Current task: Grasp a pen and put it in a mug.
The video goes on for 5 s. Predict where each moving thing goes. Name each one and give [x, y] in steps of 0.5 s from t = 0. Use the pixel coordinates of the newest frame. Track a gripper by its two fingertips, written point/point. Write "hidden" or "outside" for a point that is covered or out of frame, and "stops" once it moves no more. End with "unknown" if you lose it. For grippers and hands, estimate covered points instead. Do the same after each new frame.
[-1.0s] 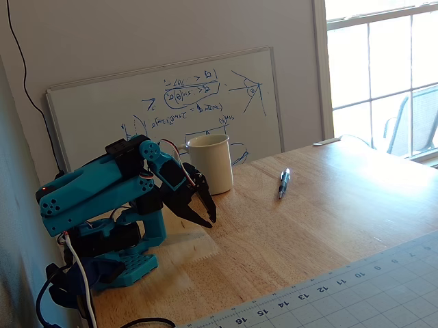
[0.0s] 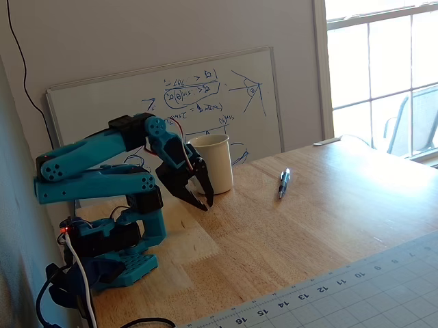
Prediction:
blue and silver pen: [284, 183] [284, 183] [284, 183] [283, 183] [281, 182] [278, 154] [273, 106] [258, 79] [236, 92] [222, 90] [214, 119]
gripper: [209, 208]/[210, 207] [250, 172]/[259, 169] [273, 175]/[288, 176] [276, 188]/[290, 190] [276, 187]/[281, 188] [279, 156]/[284, 156] [277, 109]/[280, 104] [262, 77]/[259, 72] [240, 87]/[235, 85] [225, 85]/[220, 84] [218, 117]/[213, 116]

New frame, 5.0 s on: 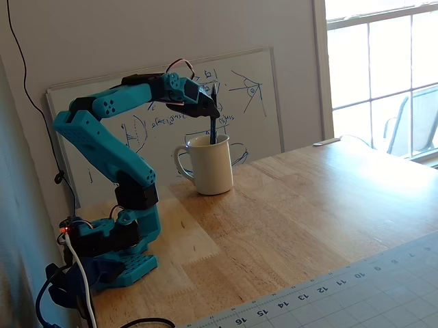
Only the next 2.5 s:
blue and silver pen: [214, 119] [214, 130] [215, 141] [216, 152] [217, 152] [207, 152]
gripper: [218, 117]/[213, 116] [213, 115]/[203, 112] [218, 98]/[214, 89] [235, 143]/[237, 138] [222, 193]/[225, 189] [209, 222]/[214, 218]

